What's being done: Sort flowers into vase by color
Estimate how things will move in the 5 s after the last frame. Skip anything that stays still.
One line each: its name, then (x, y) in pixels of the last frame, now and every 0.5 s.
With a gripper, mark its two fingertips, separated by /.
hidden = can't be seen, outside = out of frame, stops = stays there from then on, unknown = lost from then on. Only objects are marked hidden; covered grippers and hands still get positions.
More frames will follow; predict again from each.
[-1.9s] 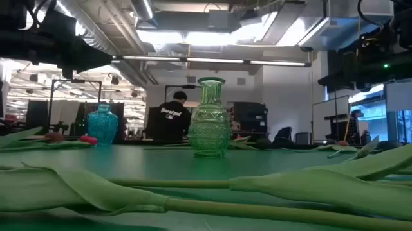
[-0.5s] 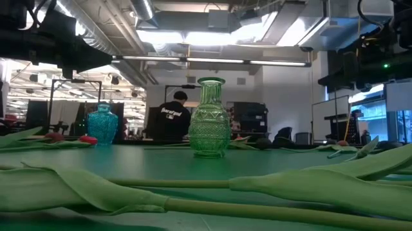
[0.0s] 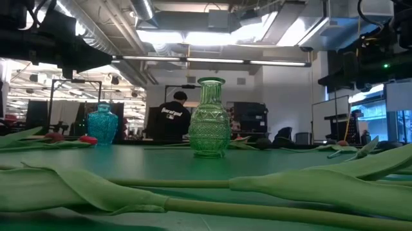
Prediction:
robot's right gripper: (319, 85)/(319, 85) (319, 85)/(319, 85) (321, 83)/(321, 83) (316, 80)/(316, 80) (309, 64)/(309, 65) (300, 101)/(300, 101) (301, 114)/(311, 120) (306, 132)/(322, 138) (317, 143)/(330, 148) (315, 148)/(326, 151) (312, 150)/(322, 152)

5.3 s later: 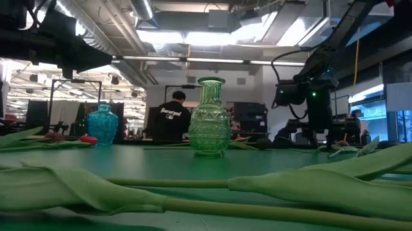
dark tulip with slim leaves: (312, 148) (302, 124) (262, 59) (238, 17) (214, 11) (207, 17) (206, 25) (206, 33) (214, 36) (221, 39) (229, 42)
robot's right gripper: (319, 151)/(328, 151) (308, 136)/(310, 136) (244, 34)/(244, 34) outside outside outside (192, 9)/(193, 11) (205, 26)/(209, 28) (210, 37)/(219, 44) (229, 39)/(238, 48) (273, 33)/(278, 41)

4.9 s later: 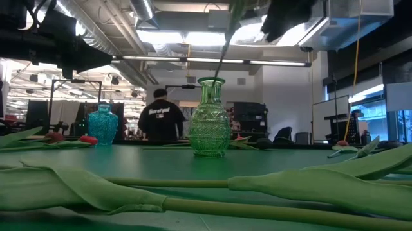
dark tulip with spreading leaves: (366, 150) (366, 150) (366, 150) (366, 150) (360, 149) (327, 99) (284, 65) (240, 30) (212, 13) (207, 22) (199, 37)
robot's right gripper: (264, 33)/(269, 42) (316, 76)/(337, 81) (337, 136)/(365, 143) (354, 154)/(371, 157) (342, 149)/(347, 150) (309, 115)/(309, 115) (251, 57)/(251, 57) outside outside outside (196, 4)/(197, 14)

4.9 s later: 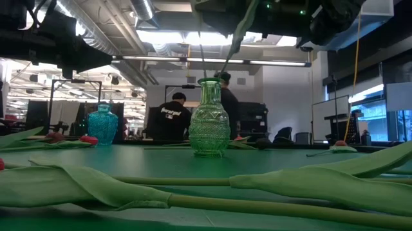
dark tulip with spreading leaves: (200, 35) (192, 42) (198, 45) stops
black tulip: (239, 144) (239, 144) (239, 144) (239, 144) (239, 144) (239, 144) (250, 145) (256, 145) (251, 113) (234, 35) (220, 22)
robot's right gripper: (197, 7)/(197, 14) outside/(182, 13) outside/(195, 14) (236, 63)/(247, 69) (239, 121)/(252, 128) (246, 135)/(258, 143) (263, 141)/(270, 145) (270, 148)/(273, 149) (263, 115)/(263, 115) outside outside

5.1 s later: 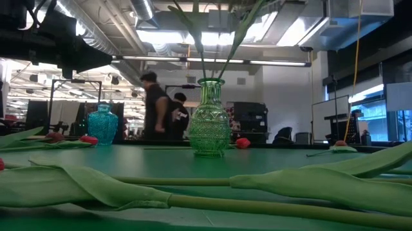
black tulip: (218, 22) (214, 22) (213, 24) (211, 26) (212, 29) (214, 33) (217, 37) (221, 41) (223, 44) (219, 49) (208, 59)
robot's right gripper: outside outside outside outside outside outside/(221, 2) outside/(234, 6) outside/(232, 4) (239, 1)/(243, 12) outside/(259, 7) outside/(302, 6)

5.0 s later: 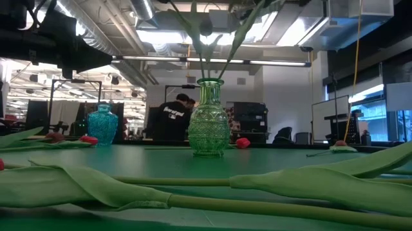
black tulip: hidden hidden hidden hidden hidden hidden (374, 97) (370, 115) (335, 145) (328, 151) (333, 151)
tulip with broad green leaves: (303, 182) (303, 182) (303, 182) (302, 182) (301, 183) (300, 183) (298, 181) (294, 176) stops
robot's right gripper: outside/(302, 6) outside outside outside outside outside outside (378, 122)/(382, 123) (367, 114)/(391, 116) (409, 133)/(391, 126) (406, 155)/(396, 150)

